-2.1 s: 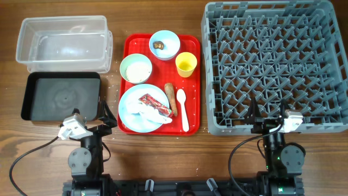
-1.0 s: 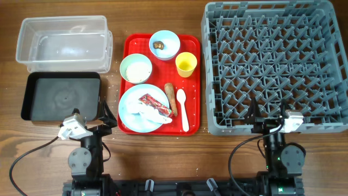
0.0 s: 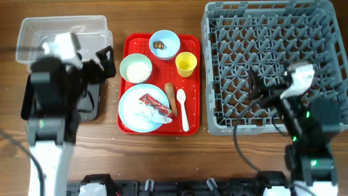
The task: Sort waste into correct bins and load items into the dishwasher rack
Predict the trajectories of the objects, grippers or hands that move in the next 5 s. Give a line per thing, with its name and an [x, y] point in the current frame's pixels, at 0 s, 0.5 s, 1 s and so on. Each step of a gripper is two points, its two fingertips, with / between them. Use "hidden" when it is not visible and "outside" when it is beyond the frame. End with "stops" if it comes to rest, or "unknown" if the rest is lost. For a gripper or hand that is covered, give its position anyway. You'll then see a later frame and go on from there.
red wrapper: [156, 105] [156, 105] [156, 105] [155, 109] [150, 104] [128, 59] [82, 33] [87, 39] stops
crumpled white napkin: [149, 111] [149, 111] [149, 111] [150, 114] [149, 111] [127, 68] [78, 49] [71, 52] stops
robot's left gripper: [82, 54]/[112, 49] [118, 56]/[145, 52] [132, 72]/[153, 68] [137, 106]/[157, 95] [147, 109]/[147, 109] [115, 36]/[115, 36] [63, 30]/[77, 13] [52, 18]/[76, 2] [125, 51]/[148, 48] [145, 67]/[160, 68] [152, 73]/[154, 73]
robot's right gripper: [250, 69]/[283, 63] [245, 58]/[273, 58] [244, 58]/[272, 61] [241, 61]/[268, 65] [240, 63]/[266, 66] stops

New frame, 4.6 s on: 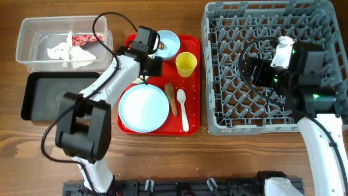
green bowl: [136, 69] [135, 71] [123, 73] [97, 76] [71, 80] [61, 76] [61, 71] [76, 68] [103, 67] [124, 68] [139, 70]
white rice: [138, 72] [137, 74] [123, 79] [94, 88] [65, 96] [59, 98] [54, 99] stops
robot's left gripper: [147, 68]/[159, 69] [152, 72]/[152, 72] [147, 65]/[147, 65] [89, 69]/[89, 69] [65, 71]/[65, 71] [39, 65]/[39, 65] [44, 65]/[44, 65] [80, 56]/[80, 56] [82, 56]/[82, 56] [152, 55]/[152, 55] [153, 72]/[154, 72]

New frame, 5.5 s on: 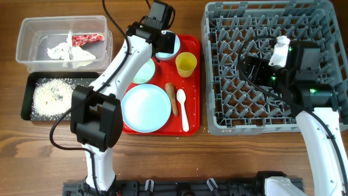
light blue bowl: [164, 45] [162, 48] [159, 51] [157, 48] [127, 49] [80, 68] [72, 76] [106, 41] hidden hidden hidden
brown food scrap: hidden hidden hidden hidden hidden [82, 62] [76, 95] [70, 92] [67, 90] stops
robot's left gripper: [153, 42]/[170, 44] [163, 48]/[175, 53] [166, 57]/[171, 59] [170, 54]/[170, 54] [145, 36]/[145, 36] [81, 63]/[81, 63] [61, 67]/[61, 67] [84, 43]/[84, 43] [169, 32]/[169, 32] [163, 46]/[170, 47] [160, 44]/[172, 43]

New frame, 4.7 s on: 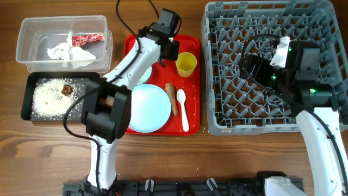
yellow cup: [186, 64] [186, 64] [185, 66] [185, 66] [189, 65] [180, 45] [184, 44] [188, 44] [192, 43] [196, 41] [204, 41]
robot's left gripper: [163, 51]/[173, 52] [167, 49]/[180, 47] [174, 62]/[179, 63] [177, 60]/[178, 60] [180, 62]/[180, 62] [168, 44]/[168, 44] [171, 38]/[171, 38] [183, 45]/[183, 45] stops
robot's right gripper: [240, 63]/[265, 70] [240, 63]/[265, 70] [240, 63]/[265, 70] [240, 63]/[265, 70] [240, 63]/[265, 70] [231, 49]/[252, 52] [206, 53]/[215, 42] [192, 52]/[198, 40] [191, 50]/[195, 42] [191, 50]/[195, 42] [206, 42]/[210, 37]

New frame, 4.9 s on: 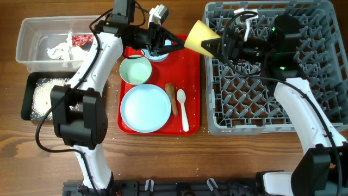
yellow cup: [202, 39] [213, 49] [240, 80] [234, 102] [230, 112] stops
robot's left gripper: [184, 45]/[184, 44] [172, 55]/[175, 54] [155, 59]/[159, 58] [154, 60]/[158, 59] [153, 61]/[159, 58] [150, 67]/[160, 64] [136, 55]/[148, 53] [163, 71]/[175, 70] [165, 86]/[181, 86] [168, 85]/[179, 85] [165, 89]/[179, 89]
robot's right gripper: [202, 44]/[206, 38] [212, 50]/[221, 53] [236, 78]/[253, 83] [228, 107]/[245, 110] [222, 95]/[249, 100] [200, 61]/[227, 62] [191, 58]/[219, 59] [233, 49]/[260, 58] [233, 51]/[261, 58] stops

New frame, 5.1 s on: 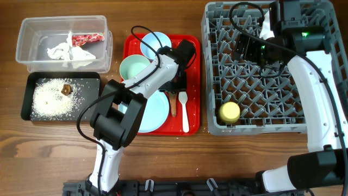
carrot: [173, 100] [136, 87] [100, 75] [66, 93] [70, 97] [73, 101] stops
light blue plate: [144, 108] [144, 108] [144, 108] [144, 108] [144, 108] [144, 108] [143, 108] [141, 108] [150, 97] [176, 69] [246, 30]
robot's left gripper: [168, 89]/[177, 89] [168, 85]/[172, 85] [93, 58]/[98, 55] [55, 96]/[57, 92] [57, 105]/[64, 91] [80, 73]/[95, 60] [96, 71]/[114, 61] [88, 74]/[106, 62] [78, 77]/[101, 62] stops
robot's right gripper: [233, 53]/[261, 60] [233, 53]/[261, 60] [233, 53]/[261, 60] [233, 53]/[261, 60] [233, 53]/[261, 60] [226, 49]/[252, 55] [175, 68]/[197, 68] [155, 100]/[170, 99] [162, 103]/[162, 103] [171, 81]/[171, 81] [309, 16]/[309, 16]

